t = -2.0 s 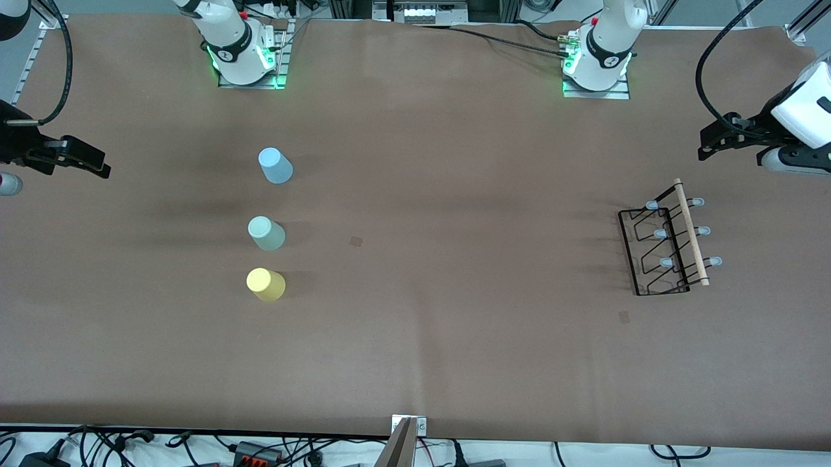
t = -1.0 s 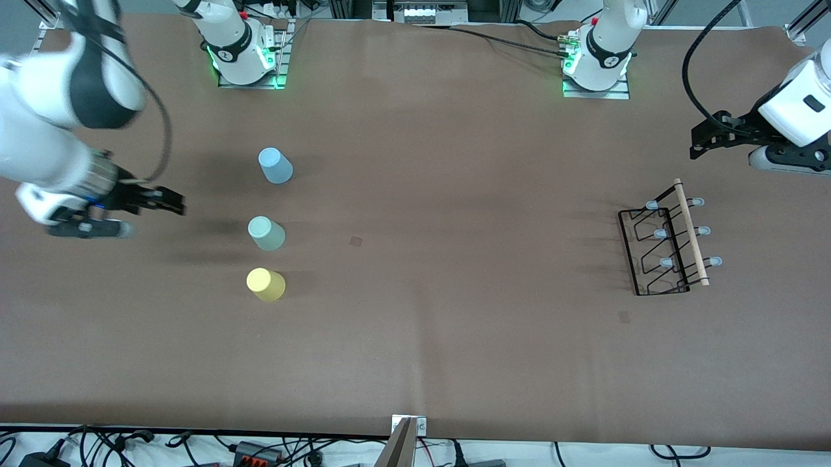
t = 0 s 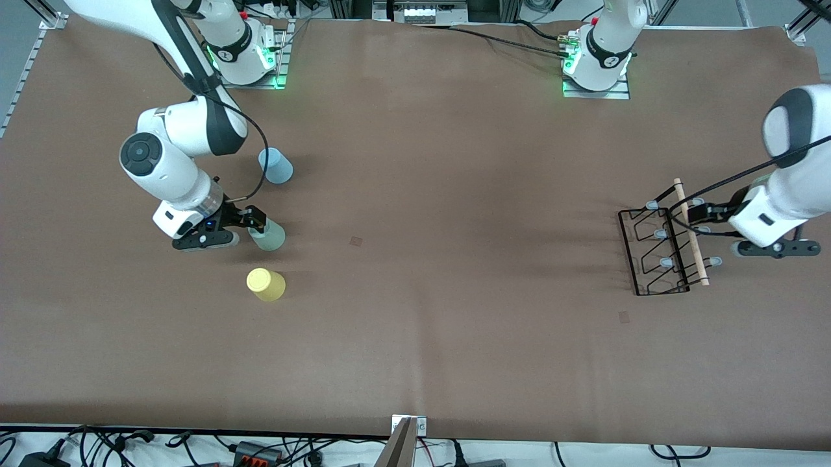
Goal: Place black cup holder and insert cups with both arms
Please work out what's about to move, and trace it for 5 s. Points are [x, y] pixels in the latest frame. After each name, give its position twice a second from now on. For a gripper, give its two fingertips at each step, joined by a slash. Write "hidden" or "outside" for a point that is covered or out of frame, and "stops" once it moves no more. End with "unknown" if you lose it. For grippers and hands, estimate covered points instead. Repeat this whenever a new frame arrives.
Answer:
black wire cup holder with wooden handle: [666, 241] [666, 241] [666, 242] [664, 237] [629, 222] [525, 216] [452, 206] [436, 206] stops
robot's left gripper: [692, 222]/[736, 221] [677, 233]/[710, 233] [685, 235]/[694, 235] [688, 232]/[694, 232] [646, 211]/[654, 212] [525, 203]/[532, 204] [457, 189]/[463, 189] [438, 192]/[444, 193] [435, 193]/[443, 194] [439, 196]/[472, 198] [536, 189]/[583, 189]
robot's right gripper: [225, 235]/[260, 231] [235, 235]/[270, 229] [242, 233]/[276, 228] [242, 229]/[276, 225] [244, 225]/[277, 223] [248, 224]/[276, 222] [253, 222]/[260, 221] [242, 218]/[257, 217] [234, 235]/[269, 233] [240, 239]/[274, 237] [244, 241]/[277, 238]

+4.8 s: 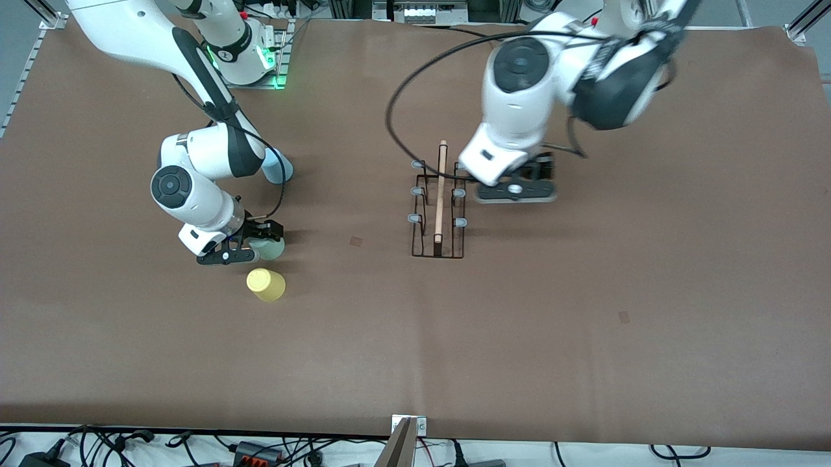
pale green cup: [266, 241] [266, 241] [300, 217] [357, 179] [396, 167] [417, 167] stops
robot's left gripper: [483, 187]/[527, 185] [611, 197]/[660, 200] [692, 174]/[747, 177] [716, 192]/[768, 194] [711, 179]/[765, 182] [702, 171]/[755, 175] stops
robot's right gripper: [242, 241]/[276, 239] [249, 241]/[275, 239] [250, 236]/[275, 234] [345, 167]/[371, 173] [395, 147]/[421, 154] [405, 155]/[430, 162] [398, 165]/[433, 173] [288, 223]/[329, 225] [227, 273]/[265, 273] [241, 281]/[277, 279] [243, 285]/[277, 284]

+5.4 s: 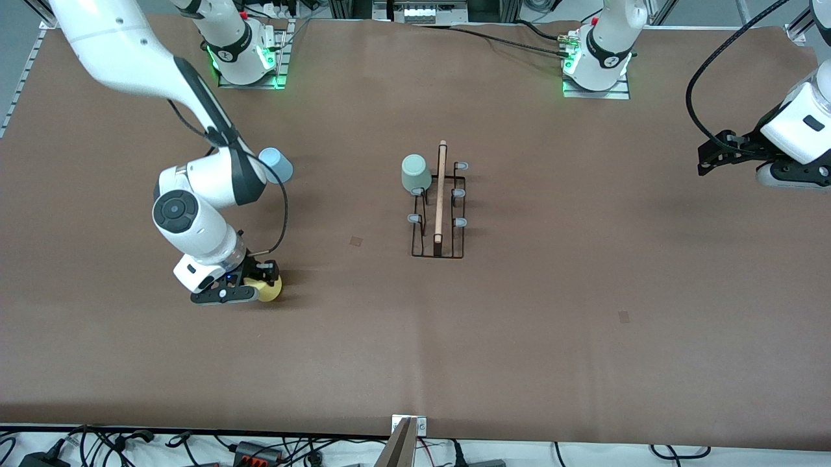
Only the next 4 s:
yellow cup: [264, 284] [343, 232] [401, 217] [416, 221] stops
robot's right gripper: [245, 286]/[270, 283] [320, 227]/[348, 231] [393, 207]/[420, 213] [403, 214]/[430, 218] [388, 223]/[427, 230] [253, 211]/[301, 220] [54, 191]/[110, 197] [11, 165]/[67, 170] [20, 166]/[75, 171]

